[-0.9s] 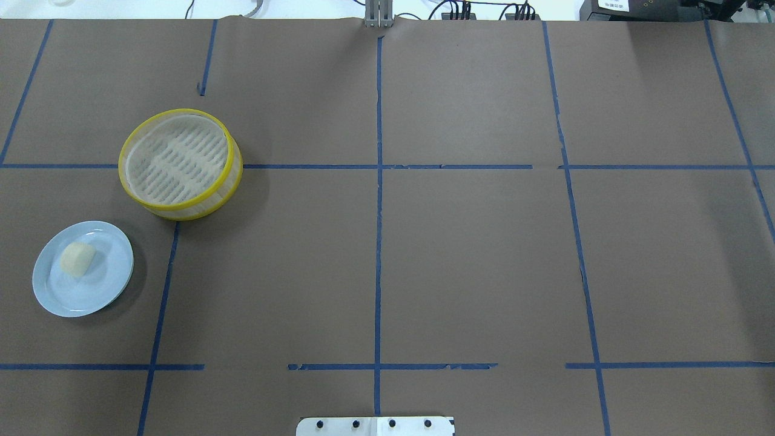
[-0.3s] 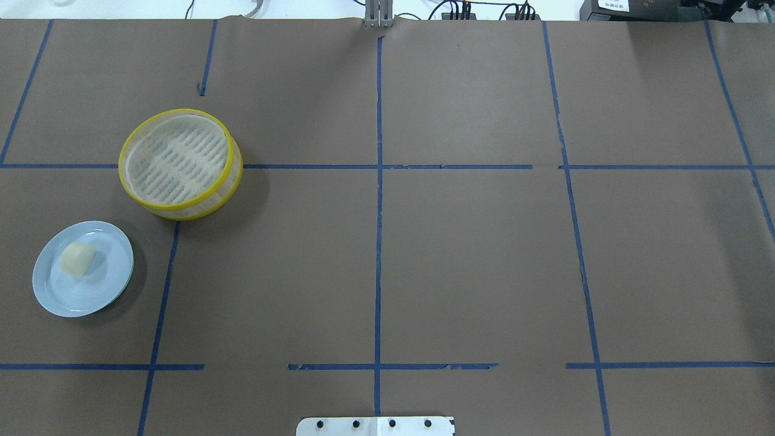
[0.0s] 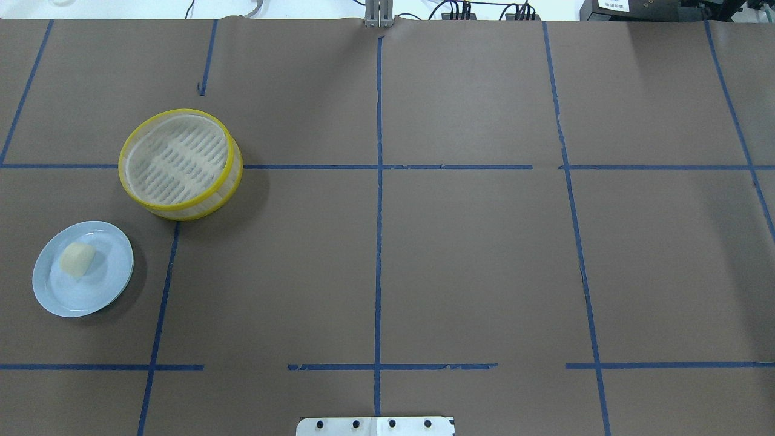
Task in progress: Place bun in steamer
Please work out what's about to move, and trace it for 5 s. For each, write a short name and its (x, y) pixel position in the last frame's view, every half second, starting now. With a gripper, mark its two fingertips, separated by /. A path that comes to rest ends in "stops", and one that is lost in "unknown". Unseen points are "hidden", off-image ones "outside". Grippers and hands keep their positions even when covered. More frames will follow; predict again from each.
white bun: (77, 258) (77, 258) (77, 258) (77, 258) (77, 258) (77, 258) (80, 258) (87, 254) (107, 207) (147, 166) (164, 159)
robot's left gripper: outside outside/(9, 163) (25, 195)/(70, 198) (48, 233)/(92, 234) (55, 247)/(96, 249) (62, 256)/(98, 258) (68, 259)/(96, 261) (80, 252)/(99, 254) (102, 207)/(117, 208) (146, 164)/(159, 164) (158, 159)/(172, 157)

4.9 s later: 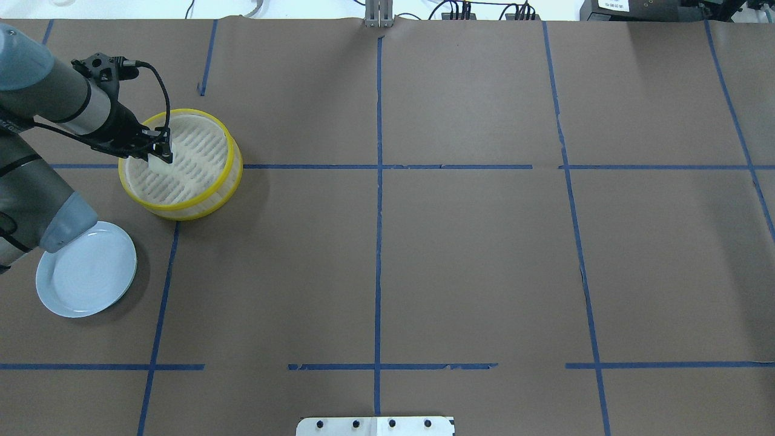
white bun: (161, 157) (170, 162) (180, 166) (186, 169) stops
robot's left gripper: (156, 159)/(170, 158) (167, 156)/(182, 155) (179, 171)/(195, 169) (173, 173)/(203, 169) (151, 148)/(195, 143) (102, 127)/(150, 127) outside outside outside outside outside

